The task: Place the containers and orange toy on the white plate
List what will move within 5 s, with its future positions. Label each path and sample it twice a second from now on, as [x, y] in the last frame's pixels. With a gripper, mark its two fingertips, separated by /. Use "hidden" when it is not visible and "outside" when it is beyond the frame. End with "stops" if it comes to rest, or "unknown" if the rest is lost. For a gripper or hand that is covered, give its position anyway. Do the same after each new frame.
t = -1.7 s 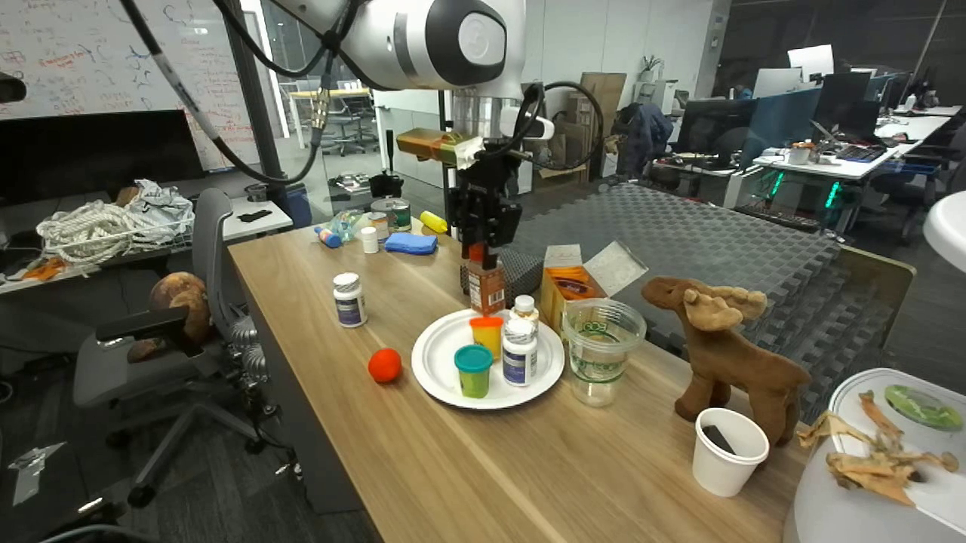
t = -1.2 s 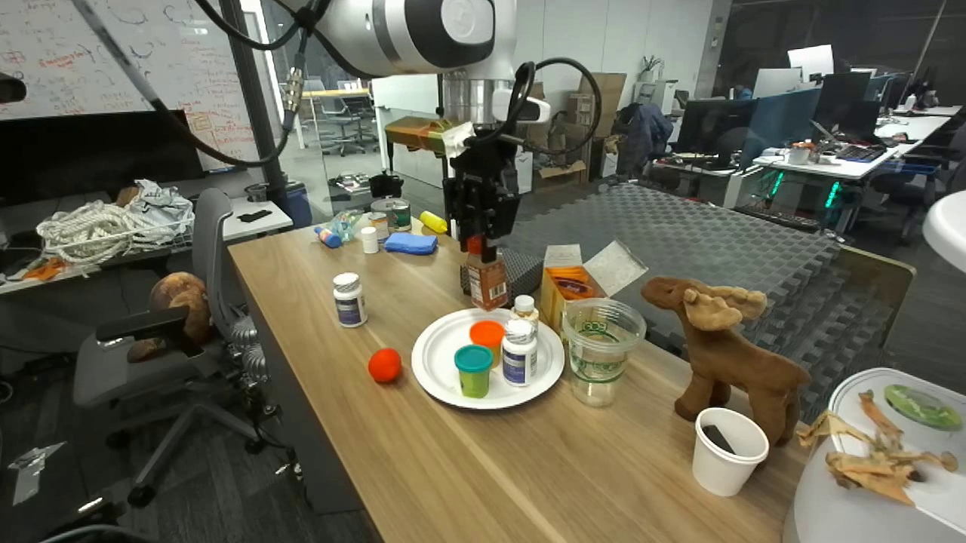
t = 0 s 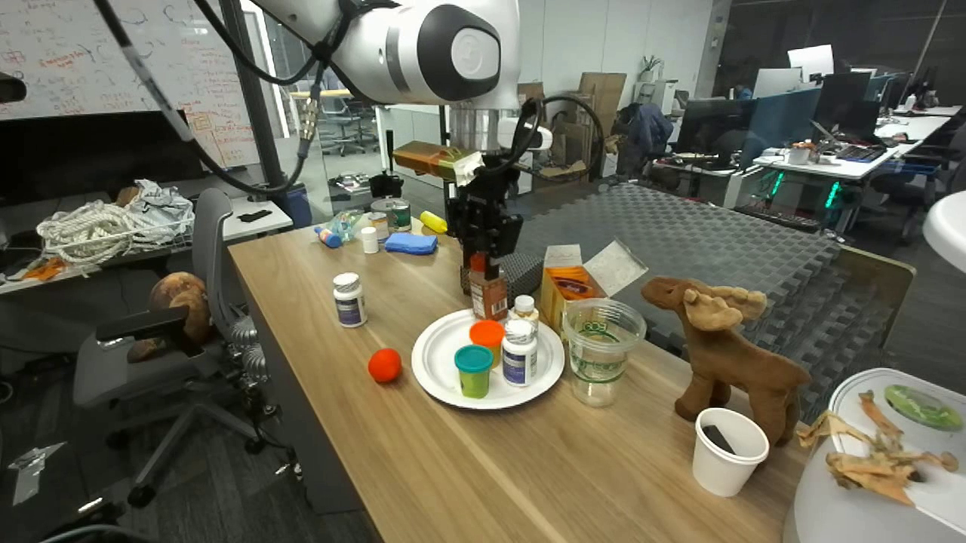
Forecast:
spice jar with orange-red lid: [488, 288] [495, 296] [497, 305] stops
gripper: [492, 279]/[472, 269] [504, 288]/[484, 278] [504, 300]/[484, 289] [510, 297]/[474, 279] [464, 230]/[431, 218] [379, 264]/[356, 249] [341, 292]/[318, 275] [334, 292]/[307, 275] [344, 292]/[311, 276] [353, 296]/[318, 280] [352, 295]/[332, 285]

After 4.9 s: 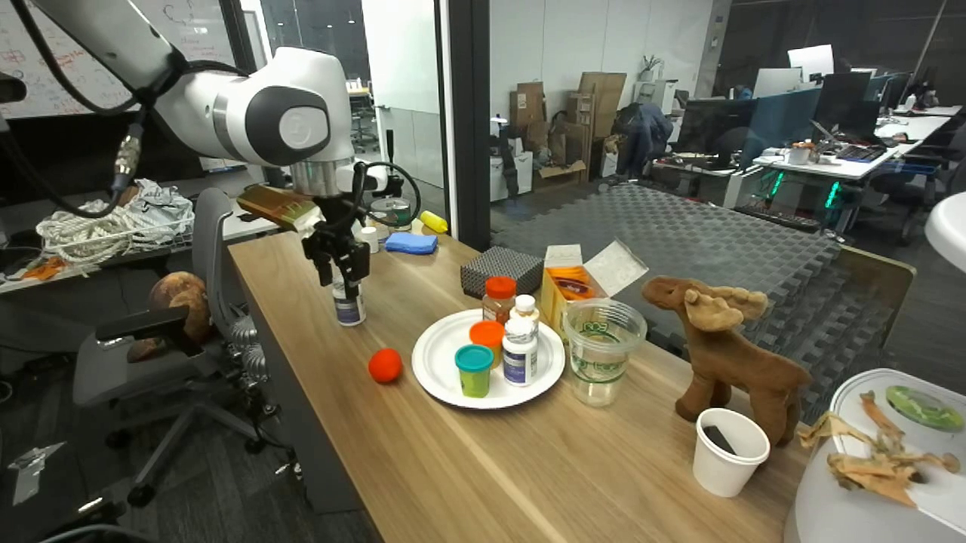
white pill bottle with purple label: [347, 299] [347, 292] [378, 261] [418, 268] [462, 290] [465, 306] [461, 322] stops
gripper: [353, 296]/[328, 284] [352, 287]/[334, 279] [375, 260]/[357, 253] [435, 234]/[418, 227] [471, 282]/[455, 271] [468, 306]/[454, 292] [463, 325]/[449, 309] [468, 322]/[443, 293] [422, 305]/[403, 275] [389, 344]/[376, 309] [396, 370]/[383, 331]

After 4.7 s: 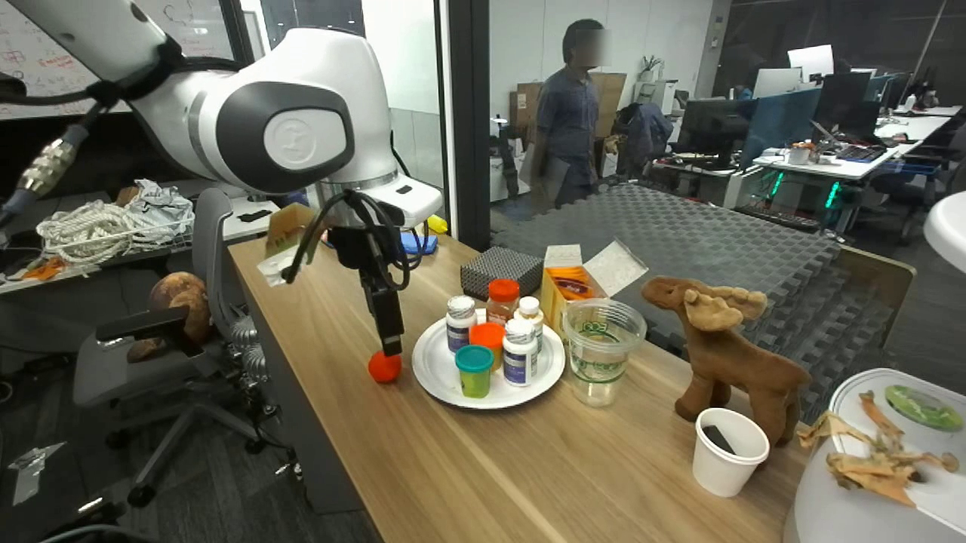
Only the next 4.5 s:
orange plush fruit toy: [385, 365] [385, 365] [385, 365] [389, 356] [392, 347] [414, 337] [441, 349] [452, 359] stops
gripper: [394, 351]/[380, 316] [391, 380]/[380, 339] [382, 392]/[370, 351] [393, 388]/[385, 363] [396, 371]/[386, 349] [418, 358]/[407, 336] [449, 353]/[435, 327] [450, 349]/[431, 313] [415, 318]/[395, 291] [334, 251]/[315, 236]

